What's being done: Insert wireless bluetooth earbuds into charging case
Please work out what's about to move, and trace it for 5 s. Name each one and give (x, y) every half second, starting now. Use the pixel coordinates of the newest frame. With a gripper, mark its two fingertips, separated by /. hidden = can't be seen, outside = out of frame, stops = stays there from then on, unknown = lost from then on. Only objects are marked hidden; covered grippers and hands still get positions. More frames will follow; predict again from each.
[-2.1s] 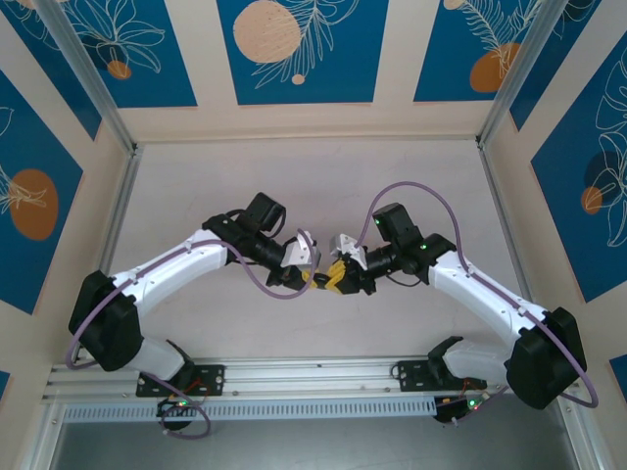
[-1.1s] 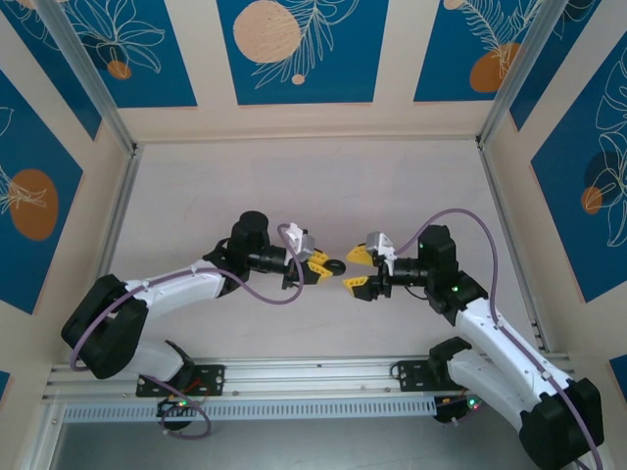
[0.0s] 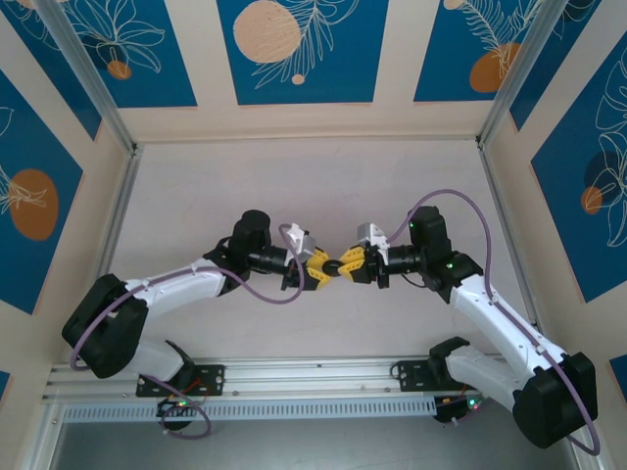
black charging case: (333, 268) (331, 271) (330, 273) (330, 273) (330, 272) (331, 269) (323, 264) (306, 260) (278, 256) (256, 253) (239, 251)
robot's left gripper: (333, 267)/(331, 279) (329, 270)/(328, 281) (329, 271)/(327, 281) (328, 274)/(328, 279) (329, 273)/(328, 278) (329, 271)/(329, 276) (327, 272)/(326, 277) (306, 263)/(307, 267) (272, 261)/(276, 263) (247, 252)/(251, 253) (239, 255)/(243, 255)
robot's right gripper: (342, 264)/(343, 259) (339, 269)/(339, 265) (338, 269)/(338, 264) (336, 271)/(338, 256) (334, 272)/(336, 254) (337, 255)/(341, 240) (340, 248)/(345, 234) (338, 247)/(342, 235) (320, 250)/(327, 243) (298, 264)/(307, 256) (291, 283)/(298, 274)

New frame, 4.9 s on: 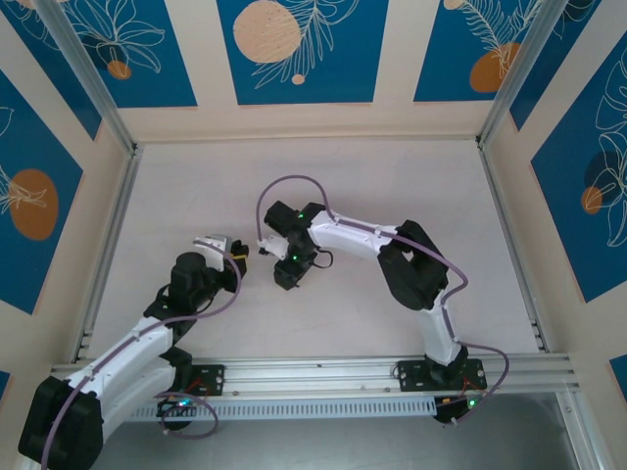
black charging case: (239, 251) (238, 252) (237, 252) (243, 253) (250, 254) (251, 254) (252, 253) (253, 253) (255, 253) (272, 256) (293, 258)
black earbud: (293, 285) hidden hidden hidden (334, 291) (334, 291) (334, 291) (334, 291) (334, 291) hidden hidden
robot's left gripper: (239, 255)/(243, 256) (238, 255)/(242, 256) (238, 256)/(242, 257) (244, 260)/(248, 261) (251, 259)/(255, 260) (252, 258)/(255, 260) (253, 257)/(256, 258) (253, 257)/(257, 258) (255, 258)/(258, 259) (278, 262)/(281, 265) (301, 271)/(302, 274)
robot's right gripper: (290, 281)/(298, 272) (295, 286)/(301, 277) (297, 283)/(301, 277) (315, 281)/(319, 277) (336, 288)/(346, 284) (337, 278)/(349, 276) (336, 286)/(346, 284) (335, 287)/(342, 285) (337, 286)/(341, 286) (337, 273)/(340, 272) (336, 256)/(339, 254)

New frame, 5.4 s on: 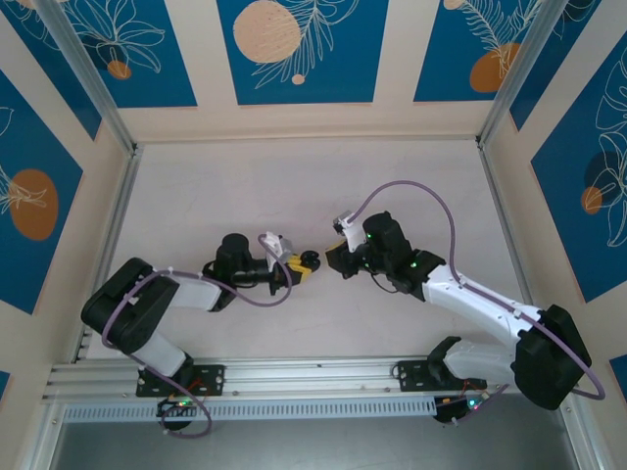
black charging case: (310, 260) (311, 259) (312, 257) (312, 257) (312, 257) (312, 258) (311, 256) (311, 253) (313, 247) (316, 239) (316, 236)
robot's left gripper: (310, 266)/(311, 269) (312, 263)/(313, 267) (313, 262)/(314, 266) (313, 262)/(314, 266) (314, 262)/(315, 265) (313, 263)/(314, 267) (312, 263)/(313, 267) (312, 259)/(313, 263) (314, 254)/(315, 257) (317, 245)/(319, 248) (318, 240)/(320, 244)
robot's right gripper: (331, 249)/(334, 247) (323, 249)/(326, 247) (319, 249)/(322, 247) (318, 249)/(320, 247) (318, 250)/(320, 247) (318, 254)/(321, 251) (315, 256)/(319, 252) (315, 255)/(321, 250) (320, 247)/(327, 243) (319, 237)/(328, 233) (317, 234)/(329, 229)

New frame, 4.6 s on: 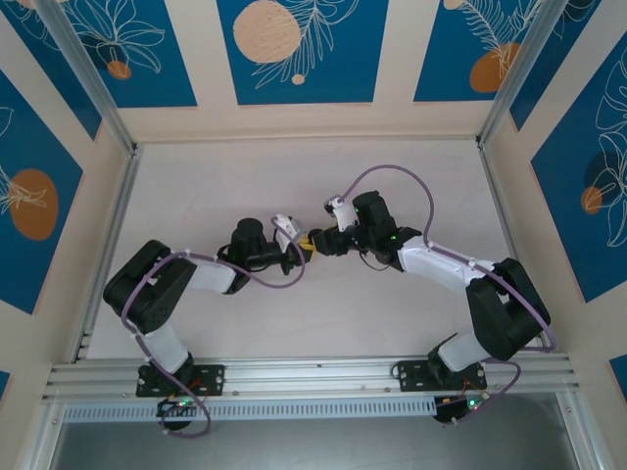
robot's right gripper: (319, 236)/(328, 231) (317, 234)/(329, 228) (318, 230)/(330, 223) (334, 222)/(341, 221) (334, 227)/(338, 227) (329, 233)/(332, 234) (327, 233)/(330, 233) (326, 234)/(328, 234) (321, 236)/(324, 237) stops

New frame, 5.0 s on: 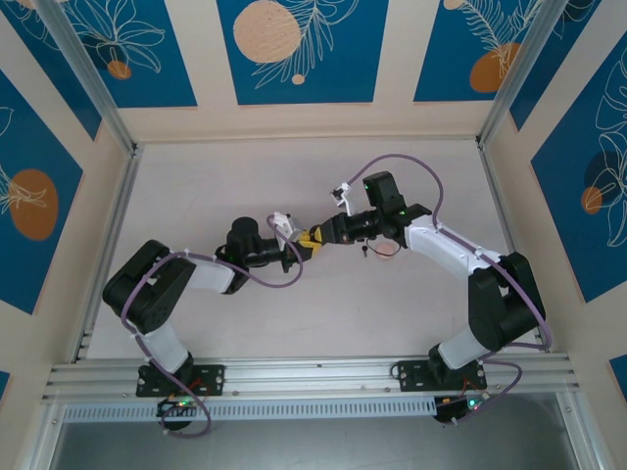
black charging case: (317, 235) (317, 235) (312, 242) (305, 251) (304, 252) (304, 253) (310, 255) (319, 258) stops
robot's left gripper: (319, 240)/(321, 244) (319, 240)/(321, 244) (315, 246)/(317, 250) (306, 251)/(307, 255) (307, 250)/(309, 254) (301, 253)/(302, 258) (307, 258)/(308, 262) (318, 261)/(319, 265) (323, 256)/(324, 260) stops
robot's right gripper: (319, 234)/(321, 234) (322, 234)/(325, 234) (331, 231)/(335, 231) (337, 243)/(342, 244) (338, 250)/(347, 254) (336, 251)/(345, 256) (328, 248)/(334, 251) stops

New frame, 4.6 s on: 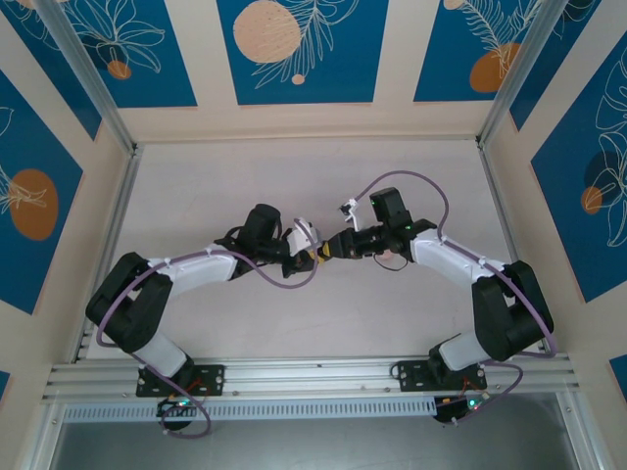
black earbud: hidden hidden (320, 262) (318, 262) (318, 262) (318, 262) (318, 262) (319, 262) (321, 258) (322, 253) (323, 249)
black earbud: hidden hidden (364, 251) (364, 251) (364, 251) (364, 251) (364, 251) (362, 251) (357, 250) (349, 250) (342, 254)
robot's left gripper: (323, 254)/(324, 259) (321, 253)/(322, 257) (313, 263)/(314, 267) (312, 263)/(313, 267) (312, 263)/(313, 267) (312, 264)/(313, 268) (311, 264)/(312, 268) (311, 264)/(312, 268) (315, 259)/(316, 263) (316, 255)/(318, 259) (318, 250)/(320, 254)
robot's right gripper: (327, 249)/(330, 249) (336, 241)/(341, 241) (368, 242)/(377, 243) (369, 244)/(380, 245) (366, 248)/(378, 248) (367, 249)/(377, 248) (369, 250)/(375, 249) (369, 250)/(374, 250) (361, 246)/(366, 246) (354, 246)/(358, 247) (346, 248)/(350, 249)

